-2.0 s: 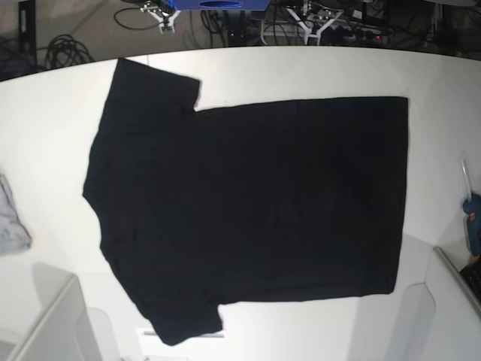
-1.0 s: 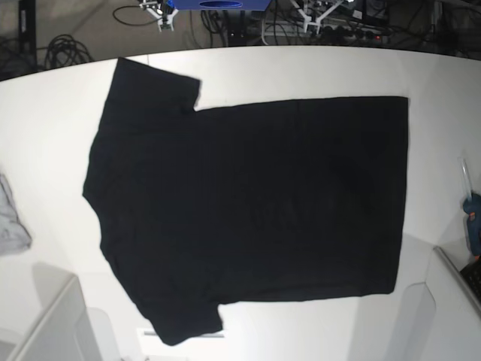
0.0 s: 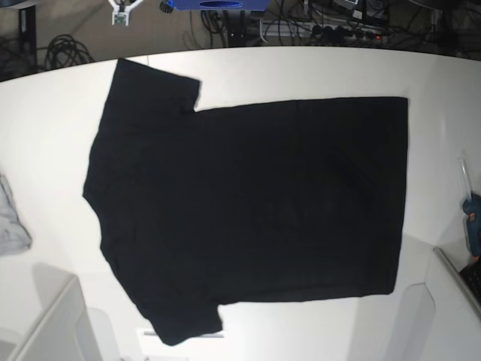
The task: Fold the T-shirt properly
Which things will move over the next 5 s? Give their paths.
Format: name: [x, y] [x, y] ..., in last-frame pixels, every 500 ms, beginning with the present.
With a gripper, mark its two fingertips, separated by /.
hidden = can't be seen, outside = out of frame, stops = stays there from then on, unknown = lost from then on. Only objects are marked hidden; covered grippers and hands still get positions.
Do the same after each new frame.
robot's left gripper: outside [376, 36]/[376, 36] [401, 72]/[401, 72] [419, 97]/[408, 96] [430, 97]/[402, 97] [426, 91]/[399, 92] [421, 94]/[398, 99] [418, 94]/[398, 103] [411, 110]/[392, 119] [403, 112]/[395, 116] [392, 105]/[391, 105]
robot's right gripper: [133, 3]/[133, 3] [106, 33]/[106, 33] [85, 94]/[85, 94] [105, 123]/[91, 112] [96, 120]/[85, 105] [115, 118]/[103, 106] [117, 113]/[112, 108] [114, 108]/[114, 108] [114, 108]/[114, 108] [114, 108]/[114, 108] [113, 101]/[113, 101]

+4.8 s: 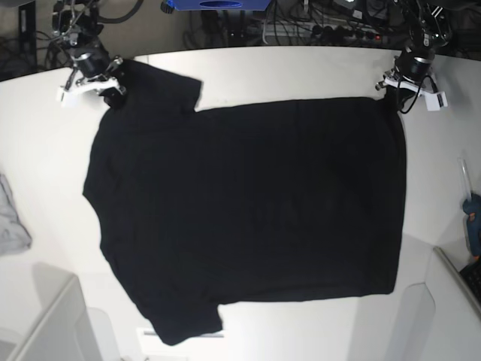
black T-shirt: [240, 200] [240, 189] [240, 177] [245, 169] [247, 175] [249, 181] [250, 190] [252, 204] [253, 208] stops
robot's left gripper: [391, 113]/[390, 113] [392, 94]/[391, 94] [399, 79]/[399, 79] [405, 76]/[405, 76] [405, 100]/[404, 100] [408, 115]/[408, 115] [421, 121]/[421, 121] [433, 137]/[432, 137] [439, 143]/[438, 143] [430, 147]/[429, 148] [430, 155]/[429, 155]
robot's right gripper: [114, 106]/[113, 105] [114, 92]/[114, 91] [114, 81]/[113, 81] [115, 87]/[114, 87] [118, 116]/[117, 116] [119, 143]/[119, 142] [117, 162]/[116, 162] [116, 179]/[115, 178] [118, 192]/[118, 192] [122, 203]/[122, 203] [124, 208]/[124, 208]

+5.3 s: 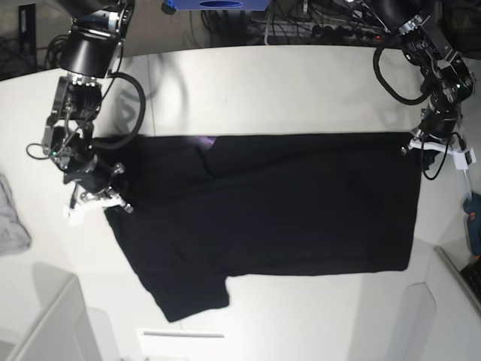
black T-shirt: [253, 211] [253, 211] [253, 211] [253, 211] [253, 211] [253, 211] [253, 211] [253, 211] [253, 211] [252, 209] [252, 191]
robot's left gripper: [422, 168]/[422, 168] [419, 163]/[419, 164] [428, 161]/[418, 168] [439, 170]/[417, 186] [460, 110]/[439, 123] [459, 107]/[439, 120] [438, 116]/[419, 130] [423, 145]/[405, 160] [414, 149]/[412, 151] [405, 150]/[404, 151] [414, 128]/[413, 128]
robot's right gripper: [125, 213]/[125, 213] [126, 213]/[126, 212] [130, 217]/[123, 209] [113, 207]/[105, 199] [114, 152]/[109, 142] [106, 150]/[99, 133] [108, 163]/[102, 146] [107, 163]/[101, 146] [107, 163]/[101, 147] [103, 155]/[103, 153] [97, 137]/[96, 135]

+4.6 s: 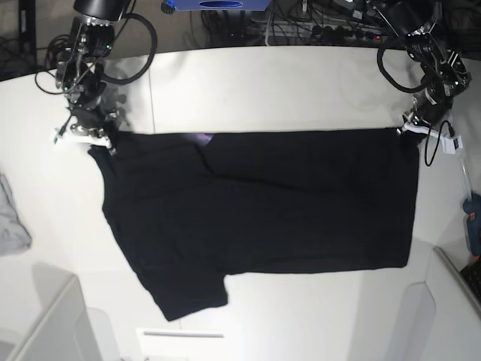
black T-shirt: [252, 208] [252, 186] [252, 166] [252, 152] [252, 147] [253, 144] stops
robot's left gripper: [409, 145]/[408, 146] [415, 122]/[413, 123] [416, 100]/[414, 100] [415, 87]/[414, 88] [417, 77]/[415, 78] [439, 71]/[421, 77] [475, 71]/[452, 81] [458, 108]/[458, 108] [459, 107]/[459, 108] [453, 118]/[453, 118] [442, 136]/[442, 136]
robot's right gripper: [101, 153]/[101, 151] [96, 132]/[95, 131] [93, 114]/[92, 112] [92, 99]/[91, 98] [94, 84]/[93, 82] [98, 89]/[89, 78] [59, 96]/[51, 82] [94, 174]/[82, 163] [114, 229]/[102, 218] [136, 249]/[117, 238] [153, 245]/[133, 238]

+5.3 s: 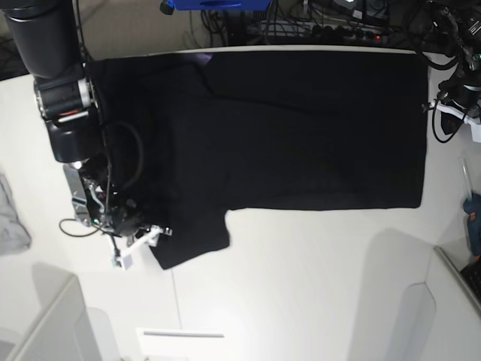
black T-shirt: [253, 141] [253, 141] [253, 141] [253, 141] [253, 141] [253, 141] [253, 141] [250, 139] [248, 129] [248, 120] [249, 111]
robot's left gripper: [445, 135]/[445, 135] [448, 134]/[448, 134] [464, 158]/[444, 167] [447, 196]/[428, 204] [431, 210]/[411, 217] [421, 212]/[404, 217] [412, 212]/[411, 212] [413, 192]/[412, 192] [421, 179]/[419, 179] [428, 161]/[427, 161] [416, 141]/[415, 140]
robot's right gripper: [163, 244]/[146, 238] [153, 238]/[152, 238] [152, 238]/[152, 238] [153, 238]/[152, 238] [153, 238]/[152, 238] [153, 238]/[152, 238] [154, 242]/[153, 242] [145, 246]/[145, 246] [128, 229]/[127, 229] [119, 206]/[119, 206] [115, 178]/[114, 178]

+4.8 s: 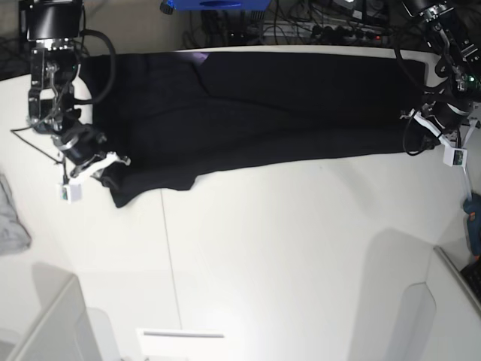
black T-shirt: [249, 114] [249, 108] [251, 102] [252, 99] [252, 98] [252, 98] [252, 98] [252, 98] [247, 132] stops
robot's left gripper: [421, 149]/[420, 149] [429, 142]/[427, 141] [432, 134]/[431, 134] [431, 122]/[430, 122] [428, 109]/[427, 109] [436, 104]/[419, 102] [450, 111]/[430, 110] [408, 101]/[408, 101] [399, 132]/[399, 132] [429, 129]/[428, 129] [453, 125]/[425, 131]
robot's right gripper: [113, 193]/[113, 193] [101, 168]/[100, 168] [95, 149]/[94, 149] [103, 120]/[102, 120] [103, 113]/[103, 113] [110, 108]/[98, 104] [95, 113]/[88, 112] [109, 111]/[108, 111] [102, 141]/[102, 141] [106, 150]/[106, 150] [111, 139]/[110, 139]

